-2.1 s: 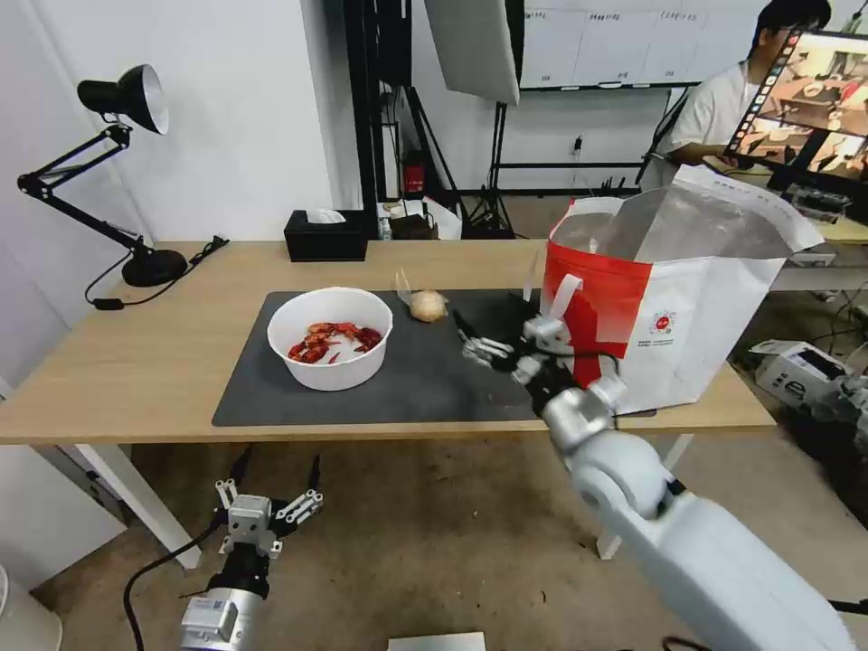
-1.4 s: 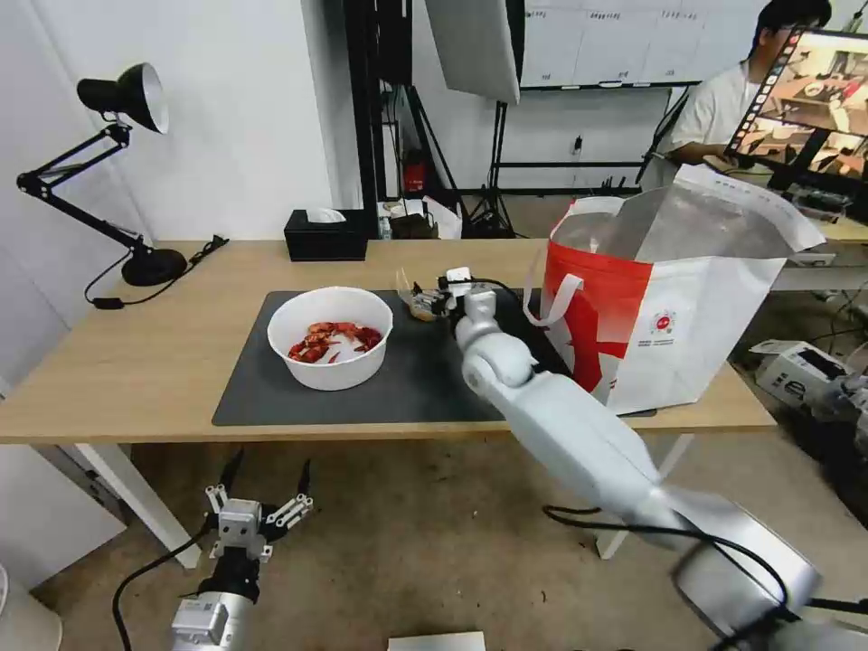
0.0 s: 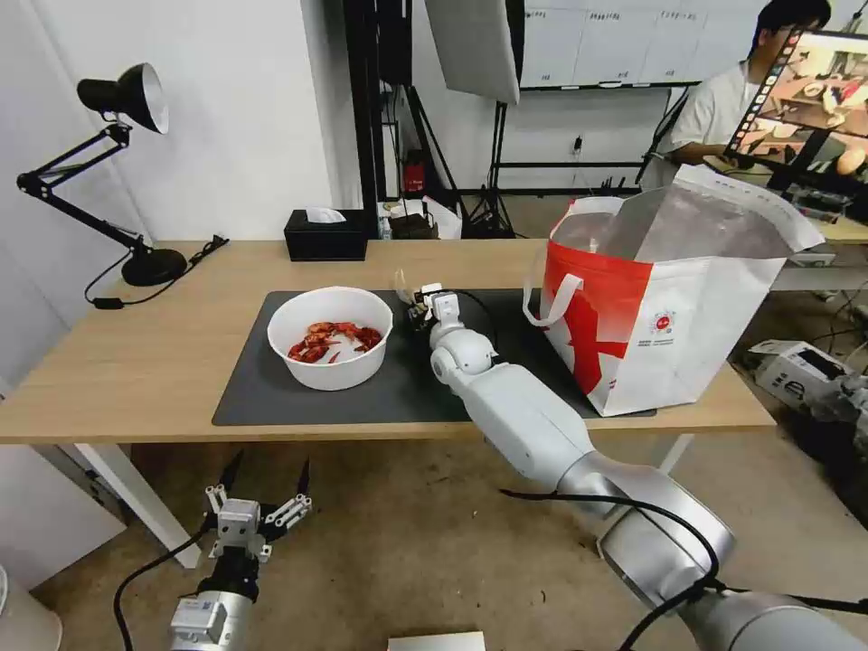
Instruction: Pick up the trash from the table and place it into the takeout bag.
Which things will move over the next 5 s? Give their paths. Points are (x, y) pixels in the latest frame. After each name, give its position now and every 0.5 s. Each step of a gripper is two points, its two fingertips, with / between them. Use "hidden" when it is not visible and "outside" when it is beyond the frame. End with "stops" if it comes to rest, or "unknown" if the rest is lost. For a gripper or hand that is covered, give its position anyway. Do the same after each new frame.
round bun in clear wrapper: (423, 300) (426, 245) (495, 225) (563, 204) (632, 183) hidden hidden hidden hidden hidden hidden
robot's right gripper: (432, 299)/(416, 303) (435, 238)/(430, 239) (515, 154)/(510, 155) (627, 179)/(622, 180) (652, 194)/(624, 195) (681, 208)/(613, 212) (643, 206)/(574, 209) (594, 249)/(532, 267) (582, 359)/(524, 381) (561, 431)/(505, 445) (558, 428)/(501, 443)

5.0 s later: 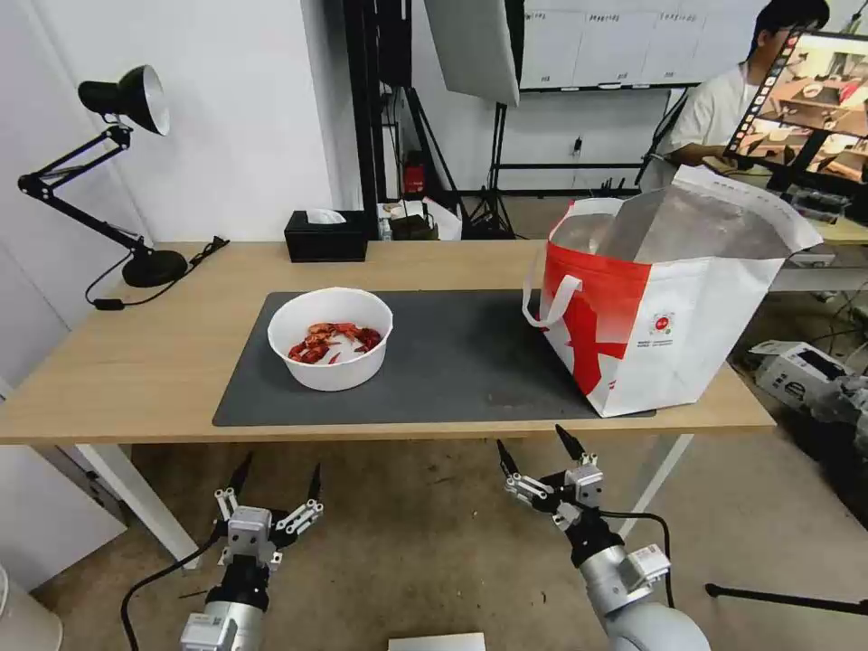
white bowl with crayfish shells: (330, 338) (330, 338) (330, 338) (330, 338) (330, 338) (330, 338) (330, 338) (330, 338) (330, 338) (328, 337) (310, 287)
robot's left gripper: (249, 456)/(319, 465) (254, 452)/(323, 461) (253, 450)/(322, 460) (229, 411)/(300, 419) (224, 346)/(287, 346) (221, 336)/(274, 328) (243, 334)/(290, 321) (261, 332)/(305, 320) (275, 329)/(294, 323) (282, 325)/(282, 325) (258, 261)/(258, 261)

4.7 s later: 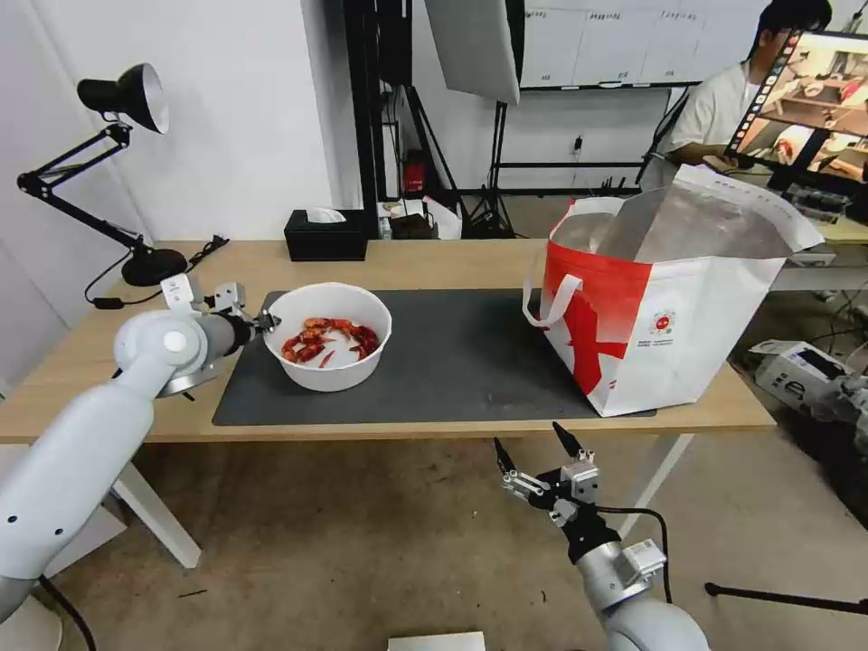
white bowl with crayfish shells: (327, 336) (298, 254) (302, 240) (360, 201) (500, 125) (617, 145) (651, 189) hidden hidden hidden hidden
robot's left gripper: (278, 318)/(278, 318) (237, 233)/(237, 233) (211, 217)/(211, 217) (295, 176)/(295, 176) (440, 97)/(440, 97) (563, 107)/(564, 107) (593, 153)/(594, 153) (608, 190)/(609, 190) (607, 200)/(634, 205) (585, 184)/(653, 193) (521, 145)/(592, 154)

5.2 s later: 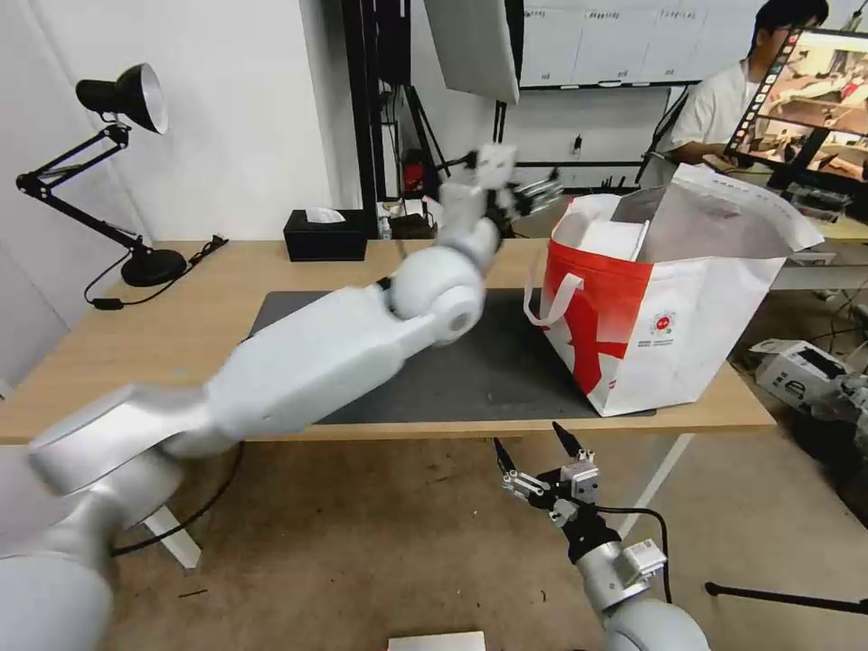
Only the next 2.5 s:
robot's left gripper: (469, 170)/(535, 180) (329, 245)/(391, 255) (243, 336)/(311, 342) (203, 419)/(276, 416) (210, 436)/(282, 434) (209, 435)/(282, 433)

